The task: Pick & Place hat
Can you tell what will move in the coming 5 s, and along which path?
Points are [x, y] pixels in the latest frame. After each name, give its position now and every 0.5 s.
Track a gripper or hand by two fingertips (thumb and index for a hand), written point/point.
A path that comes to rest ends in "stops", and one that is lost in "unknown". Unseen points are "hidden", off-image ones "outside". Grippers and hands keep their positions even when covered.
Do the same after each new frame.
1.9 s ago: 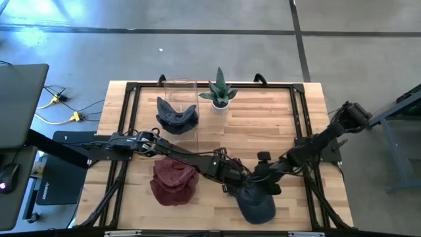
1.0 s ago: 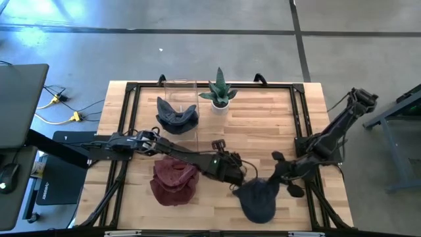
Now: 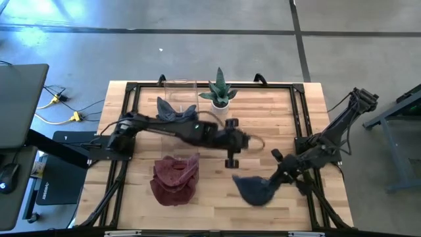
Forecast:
navy blue baseball cap: [257, 190] [251, 186] [253, 192] [253, 196] [254, 199] [255, 203] [257, 205] [262, 208] [261, 214] [262, 214] [258, 211]
robot's left gripper: [246, 143]/[246, 143] [256, 153]/[256, 153] [259, 166]/[258, 169] [256, 185]/[250, 194] [253, 203]/[247, 210] [248, 204]/[248, 205] [247, 205]/[247, 205] [245, 209]/[245, 209] [250, 211]/[249, 212] [259, 205]/[253, 211] [262, 199]/[257, 206]
robot's right gripper: [270, 185]/[270, 185] [265, 180]/[265, 179] [267, 185]/[267, 185] [265, 183]/[265, 183] [265, 183]/[265, 182] [275, 196]/[270, 190] [273, 199]/[263, 189] [290, 218]/[278, 214] [284, 217]/[284, 217] [280, 215]/[280, 215] [273, 211]/[273, 211]

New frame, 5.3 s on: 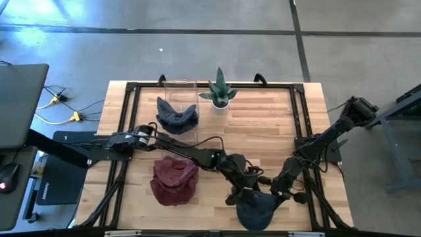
robot's left gripper: [262, 198]/[255, 208] [258, 208]/[254, 214] [251, 216]/[251, 216] [254, 204]/[254, 204] [256, 200]/[254, 203] [241, 215]/[236, 218] [254, 202]/[250, 205] [249, 211]/[247, 213] [243, 215]/[243, 216] [245, 214]/[245, 215] [252, 203]/[248, 205]
robot's right gripper: [273, 211]/[273, 211] [274, 211]/[274, 211] [279, 215]/[276, 213] [269, 207]/[262, 201] [269, 207]/[269, 207] [273, 210]/[272, 209] [270, 208]/[270, 208] [277, 212]/[276, 211] [296, 221]/[288, 219] [284, 217]/[283, 216] [283, 216]/[283, 216]

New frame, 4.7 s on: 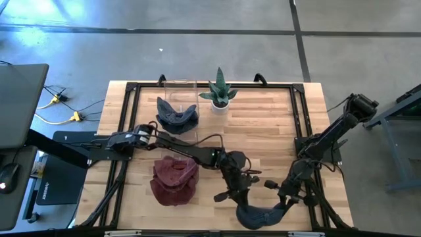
navy blue baseball cap: [259, 216] [259, 213] [258, 211] [260, 213] [257, 212] [253, 210] [253, 213] [252, 216] [247, 198] [233, 160] [207, 124]
robot's left gripper: [247, 212]/[247, 212] [256, 202]/[249, 207] [265, 195]/[257, 203] [271, 199]/[263, 212] [268, 197]/[262, 212] [265, 200]/[259, 214] [260, 211]/[256, 218] [258, 217]/[258, 217] [255, 203]/[255, 203] [245, 145]/[244, 145] [208, 81]/[208, 81]
robot's right gripper: [283, 216]/[282, 216] [283, 216]/[283, 216] [283, 216]/[283, 216] [285, 218]/[285, 217] [283, 216]/[283, 216] [274, 210]/[274, 209] [275, 210]/[274, 209] [276, 210]/[273, 208] [288, 213]/[282, 208] [276, 198]/[271, 192] [256, 170]/[254, 164]

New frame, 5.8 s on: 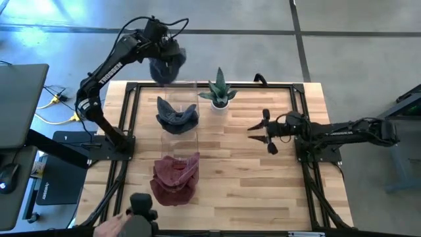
navy blue baseball cap: [167, 67] [179, 69] [179, 79] [182, 99] [181, 110] [180, 117] stops
human hand: [128, 224]/[131, 214] [136, 233]/[140, 226] [140, 236]/[145, 230] outside outside outside outside outside outside outside outside
robot's left gripper: [175, 55]/[175, 55] [181, 76]/[181, 76] [181, 66]/[181, 66] [182, 90]/[182, 90] [176, 110]/[176, 110] [180, 116]/[180, 120] [180, 109]/[180, 118] [184, 125]/[184, 125] [181, 119]/[181, 119] [182, 108]/[182, 108] [176, 104]/[176, 104]
robot's right gripper: [248, 137]/[247, 131] [249, 138]/[248, 132] [249, 139]/[248, 133] [249, 139]/[248, 133] [249, 138]/[248, 132] [249, 138]/[248, 132] [249, 138]/[248, 132] [249, 138]/[248, 132] [249, 138]/[248, 132] [254, 129]/[254, 127] [261, 119]/[261, 119]

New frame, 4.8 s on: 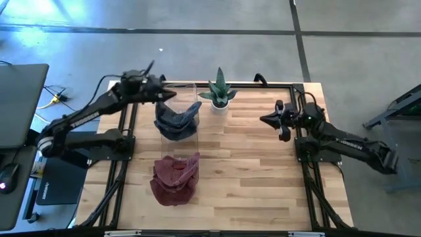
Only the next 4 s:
robot's left gripper: [178, 95]/[178, 95] [173, 120]/[173, 120] [170, 131]/[170, 131] [164, 132]/[164, 132] [167, 139]/[167, 139] [166, 141]/[166, 141] stops
robot's right gripper: [260, 119]/[260, 119] [262, 124]/[262, 124] [266, 131]/[266, 131] [268, 130]/[268, 130] [265, 138]/[265, 138] [265, 141]/[265, 141] [265, 142]/[265, 142] [265, 133]/[265, 133] [265, 135]/[265, 135]

